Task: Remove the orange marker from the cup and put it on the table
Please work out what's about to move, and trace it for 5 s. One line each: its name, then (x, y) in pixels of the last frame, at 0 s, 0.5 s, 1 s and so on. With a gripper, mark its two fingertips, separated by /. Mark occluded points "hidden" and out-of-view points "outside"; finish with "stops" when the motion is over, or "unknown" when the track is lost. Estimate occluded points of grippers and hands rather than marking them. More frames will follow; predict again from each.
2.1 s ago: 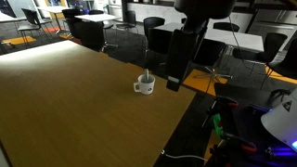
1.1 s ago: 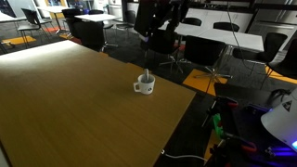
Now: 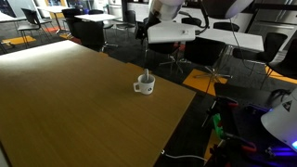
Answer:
gripper: (161, 42)/(141, 43) (161, 48)/(142, 50) (161, 51)/(142, 52) (160, 63)/(142, 62) (161, 66)/(144, 64) (160, 69)/(144, 68) (156, 68)/(145, 69) (155, 69)/(143, 72) (154, 73)/(142, 76) (152, 74)/(141, 76) (152, 73)/(142, 74)

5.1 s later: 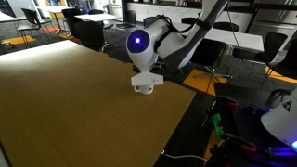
orange-capped marker: hidden hidden hidden hidden hidden hidden hidden hidden hidden (147, 76) (147, 66)
gripper: (153, 72)/(143, 73) (153, 72)/(143, 71) (150, 72)/(146, 71) (148, 71)/(148, 71) (153, 71)/(143, 71) (155, 70)/(144, 70) (155, 71)/(148, 71) (152, 70)/(149, 70) (151, 69)/(148, 69) (150, 62)/(147, 62) (152, 52)/(148, 51)

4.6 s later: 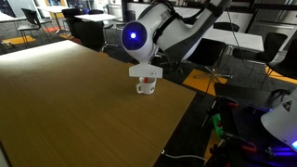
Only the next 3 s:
orange-capped marker: (147, 73) (146, 65) (135, 73) (130, 98) (128, 123) (126, 130) (125, 134)
gripper: (151, 59)/(147, 59) (151, 51)/(146, 51) (137, 58)/(133, 58) (126, 79)/(121, 80) (124, 107)/(119, 109) (122, 118)/(114, 123) (124, 112)/(105, 122)

